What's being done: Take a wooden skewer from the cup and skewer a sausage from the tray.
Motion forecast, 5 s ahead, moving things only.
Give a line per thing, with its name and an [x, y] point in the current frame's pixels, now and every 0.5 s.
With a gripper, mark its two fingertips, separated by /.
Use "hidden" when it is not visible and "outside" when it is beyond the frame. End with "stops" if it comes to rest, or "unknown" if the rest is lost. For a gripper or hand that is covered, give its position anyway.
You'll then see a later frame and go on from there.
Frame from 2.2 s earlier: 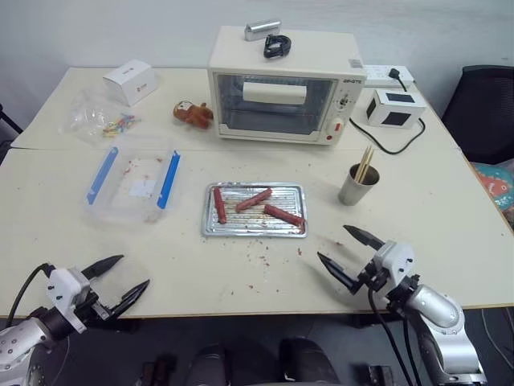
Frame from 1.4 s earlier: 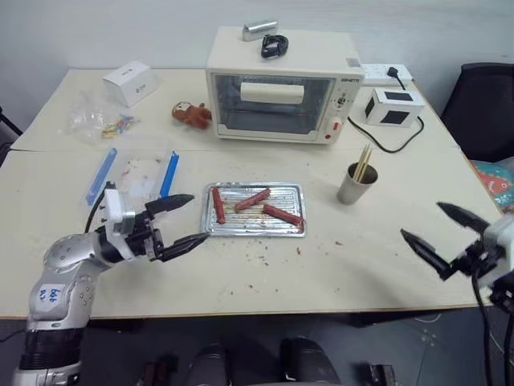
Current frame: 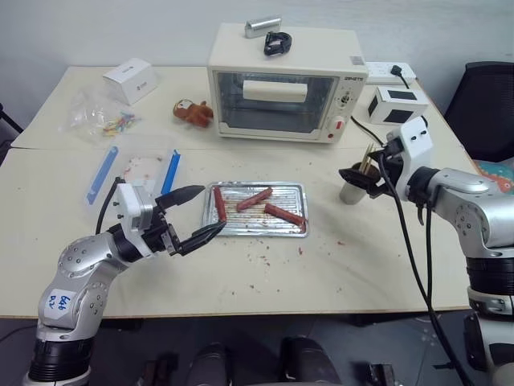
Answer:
wooden skewer: [359, 171] [359, 170] [358, 169] [355, 169] [350, 125] [318, 114] [276, 141] [229, 169] [181, 197] [157, 213] [168, 206]
wooden skewer: [364, 173] [364, 173] [364, 173] hidden [363, 189] hidden hidden hidden [370, 193] [367, 192] [361, 190]
left gripper: [205, 187]/[226, 221] [204, 189]/[225, 223] [202, 191]/[222, 225] [200, 194]/[220, 228] [205, 184]/[226, 218] [238, 155]/[260, 190] [259, 139]/[280, 167] [219, 168]/[232, 186] [178, 197]/[184, 205] [159, 213]/[162, 216] [170, 206]/[173, 209]
right gripper: [338, 170]/[367, 154] [336, 169]/[364, 156] [334, 167]/[361, 157] [343, 159]/[356, 154] [346, 106]/[351, 101] [323, 88]/[327, 84] [300, 117]/[305, 111] [317, 174]/[325, 155] [334, 231]/[345, 199] [328, 247]/[342, 212] [282, 223]/[296, 195]

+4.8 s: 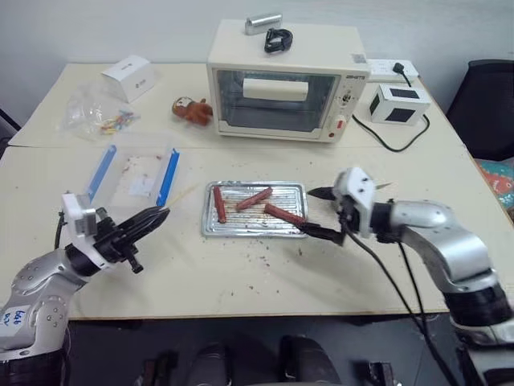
wooden skewer: [165, 207] [174, 204] [175, 203] [177, 201] [178, 203] [192, 218] [208, 229] [217, 235] [217, 235] [219, 235] [226, 235]
red sausage: [284, 216] [284, 216] [283, 215] [283, 215] [281, 219] [285, 224] [285, 230] stops
left gripper: [166, 207]/[169, 211] [176, 203]/[179, 207] [177, 203]/[180, 207] [179, 201]/[182, 205] [180, 203]/[182, 207] [192, 218]/[194, 222] [207, 227]/[208, 233] [216, 233]/[217, 239] [216, 233]/[217, 239] [217, 233]/[218, 239] [226, 232]/[226, 239]
right gripper: [292, 224]/[307, 192] [267, 222]/[279, 199] [271, 215]/[278, 205] [271, 215]/[278, 205] [269, 220]/[275, 210] [274, 226]/[278, 216] [274, 236]/[276, 224] [274, 241]/[275, 228] stops

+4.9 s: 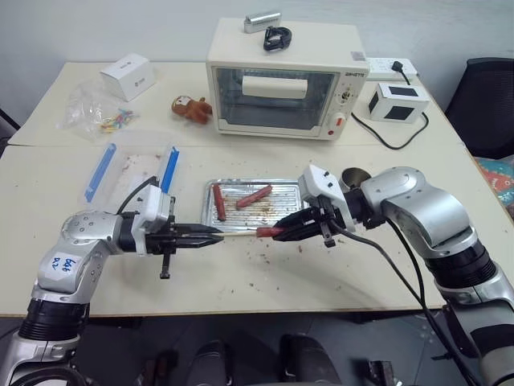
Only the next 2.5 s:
wooden skewer: [224, 235] [235, 235] [236, 234] [212, 229] [140, 177] [145, 180]
red sausage: [284, 232] [277, 233] [272, 231] [247, 219] [158, 155] [159, 162]
left gripper: [223, 232]/[224, 239] [234, 232]/[235, 239] [235, 231]/[236, 238] [208, 227]/[211, 233] [136, 179]/[141, 182] [127, 163]/[141, 166]
right gripper: [272, 239]/[273, 226] [266, 241]/[266, 228] [266, 241]/[266, 222] [289, 234]/[285, 195] [313, 229]/[328, 186] [321, 220]/[344, 178]

